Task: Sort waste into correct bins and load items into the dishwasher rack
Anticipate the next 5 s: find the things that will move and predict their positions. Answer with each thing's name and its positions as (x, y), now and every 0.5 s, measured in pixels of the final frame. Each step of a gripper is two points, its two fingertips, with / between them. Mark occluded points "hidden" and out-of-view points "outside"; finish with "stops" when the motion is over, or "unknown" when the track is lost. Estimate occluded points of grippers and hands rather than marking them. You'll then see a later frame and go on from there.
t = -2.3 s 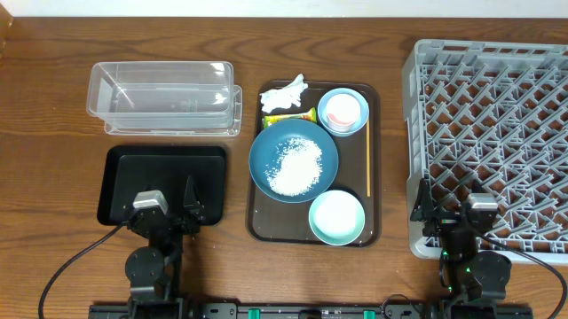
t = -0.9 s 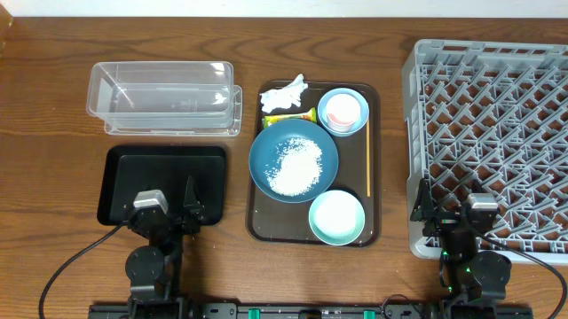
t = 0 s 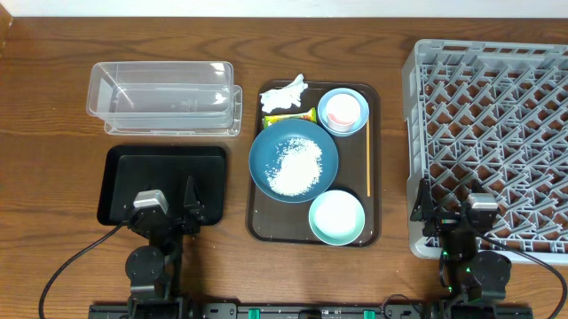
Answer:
robot's left gripper: (150, 184)/(191, 178) (150, 184)/(191, 178) (150, 184)/(191, 178) (150, 184)/(191, 178) (203, 186)/(226, 186) (203, 173)/(224, 179) (201, 130)/(233, 127) (245, 124)/(288, 127) (290, 121)/(334, 133) (315, 145)/(350, 156) (324, 162)/(349, 167)

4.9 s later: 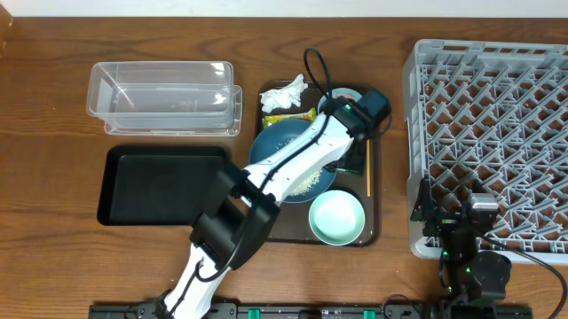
dark blue plate: (294, 160) (294, 160) (292, 161) (290, 160) (268, 155) (241, 153) (228, 156) (215, 159) (201, 159) (185, 157) (169, 158)
white rice: (296, 167) (296, 167) (293, 168) (292, 166) (272, 165) (245, 168) (225, 171) (205, 175) (186, 181) (179, 187) (177, 187)
robot's left gripper: (322, 161)/(351, 167) (322, 165)/(343, 169) (329, 167)/(336, 169) (335, 167)/(336, 167) (329, 158)/(330, 158) (278, 139)/(279, 139) (252, 136)/(253, 135) (229, 132)/(229, 132) (201, 131)/(201, 131) (175, 130)/(175, 129) (148, 134)/(148, 133)

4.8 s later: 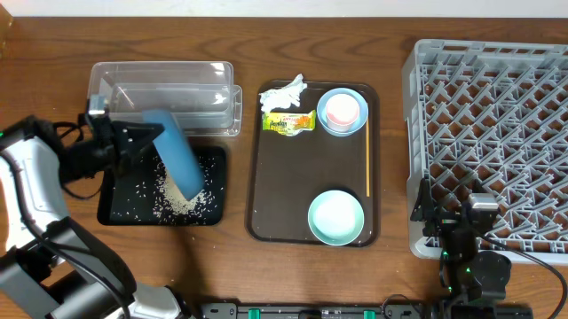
dark blue plate: (174, 154) (161, 163) (164, 166) (163, 152) (178, 129) (235, 136) (281, 144) (286, 153) (291, 162) stops
mint green bowl: (336, 217) (336, 217) (336, 217) (336, 217) (336, 217) (336, 217) (337, 217) (343, 218) (348, 219) stops
robot's left gripper: (160, 130)/(159, 129) (144, 136)/(144, 136) (147, 140)/(147, 139) (155, 139)/(156, 138) (162, 117)/(163, 117) (274, 128)/(275, 128) (324, 150)/(325, 150) (336, 163)/(337, 164) (324, 165)/(346, 170) (286, 140)/(321, 141) (89, 160)/(130, 131)

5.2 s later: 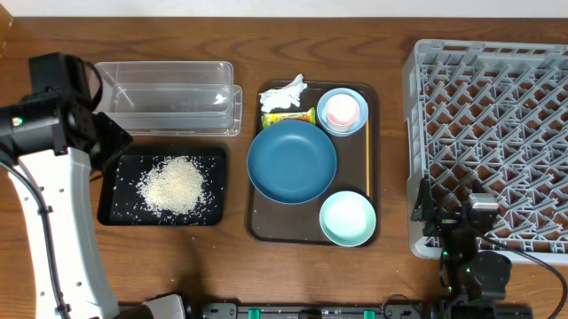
mint green bowl: (348, 219) (348, 219) (348, 219) (348, 219) (348, 219) (348, 219) (346, 219) (348, 220) (386, 178) (433, 159) (469, 150)
robot's right gripper: (423, 180)/(472, 181) (391, 194)/(408, 183) (382, 192)/(400, 185) (345, 209)/(388, 194) (313, 229)/(351, 208) (315, 231)/(332, 222) (316, 234)/(327, 228) (328, 232)/(328, 232) (353, 186)/(353, 186) (453, 125)/(453, 125) (456, 150)/(456, 150)

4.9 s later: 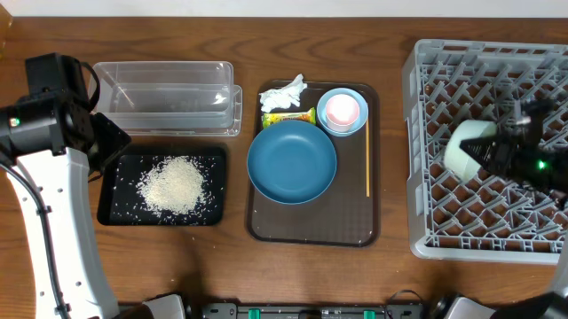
mint green bowl: (470, 150) (469, 150) (468, 150) (471, 158) (476, 170) (480, 180) (480, 180) (482, 191) stops
robot's right gripper: (459, 147)/(459, 147) (453, 151)/(453, 151) (460, 148)/(460, 148) (477, 165)/(485, 175) (501, 166)/(535, 196) (506, 151)/(510, 153) (490, 177)/(490, 177) (496, 194)/(498, 196) (427, 155)/(453, 165) (307, 166)/(343, 150) (263, 196)/(285, 178)

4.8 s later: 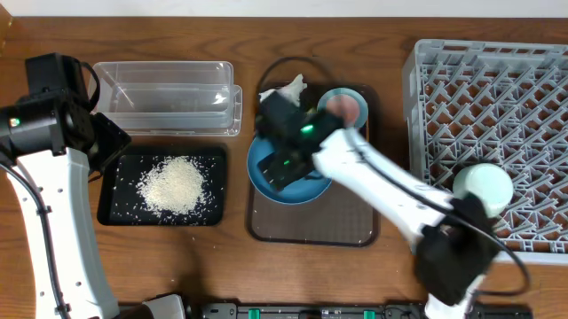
dark blue plate: (292, 162) (292, 162) (290, 162) (321, 127) (450, 88) (535, 83) (551, 88) (556, 88) (560, 88) (561, 82) (560, 79)
robot's right gripper: (272, 185)/(297, 167) (257, 200)/(275, 183) (270, 191)/(270, 191) (258, 157)/(258, 157) (450, 62)/(450, 62) (547, 72)/(547, 72) outside (566, 77)/(566, 77) (566, 85)/(566, 86) (550, 86)/(553, 91) (519, 55)/(554, 63)

